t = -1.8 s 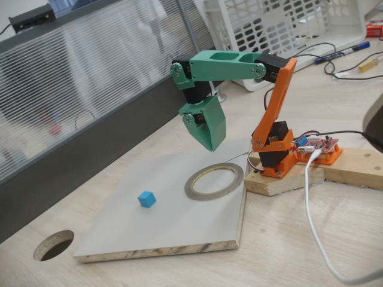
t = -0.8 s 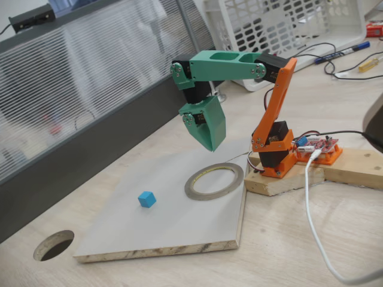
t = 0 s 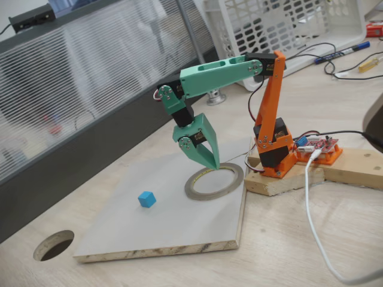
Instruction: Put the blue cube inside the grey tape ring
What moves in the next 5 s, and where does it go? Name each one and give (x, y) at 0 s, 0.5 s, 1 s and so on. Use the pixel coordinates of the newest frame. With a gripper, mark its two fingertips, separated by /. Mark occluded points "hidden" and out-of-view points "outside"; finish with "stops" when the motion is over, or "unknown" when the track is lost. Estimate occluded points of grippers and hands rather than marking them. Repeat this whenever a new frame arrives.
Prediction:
gripper: (225, 175)/(225, 174) (183, 181)/(184, 180) (155, 188)/(155, 188) (165, 193)/(165, 192) (164, 191)/(177, 169) (163, 189)/(178, 163) (172, 200)/(185, 172) (172, 200)/(185, 172) (168, 207)/(177, 190) (166, 209)/(172, 198) (164, 210)/(170, 198)

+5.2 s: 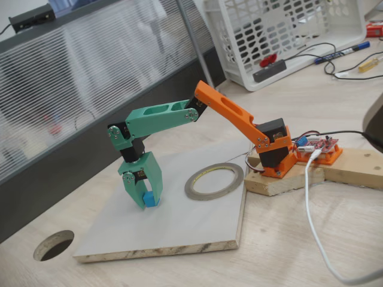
blue cube: (151, 199) (151, 199) (148, 198) (157, 181) (172, 165) (202, 162) (217, 167) (216, 168) (215, 169) (214, 170) (212, 171)
gripper: (164, 210)/(170, 198) (165, 210)/(170, 199) (153, 213)/(156, 208) (156, 203)/(159, 198) (175, 181)/(178, 176) (205, 175)/(209, 170) (220, 179)/(223, 175) (216, 182)/(220, 177) (216, 182)/(219, 177) (216, 182)/(220, 177) (217, 182)/(228, 168)

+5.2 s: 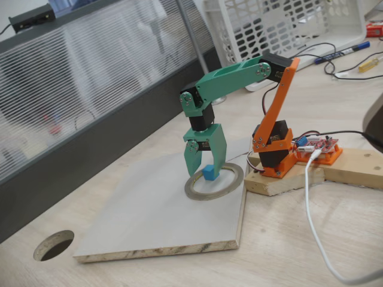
gripper: (217, 181)/(230, 165) (215, 180)/(228, 164) (189, 165)/(204, 150) (195, 163)/(196, 163) (217, 153)/(218, 152) (218, 146)/(219, 145) (218, 147)/(219, 146) (216, 150)/(217, 149) stops

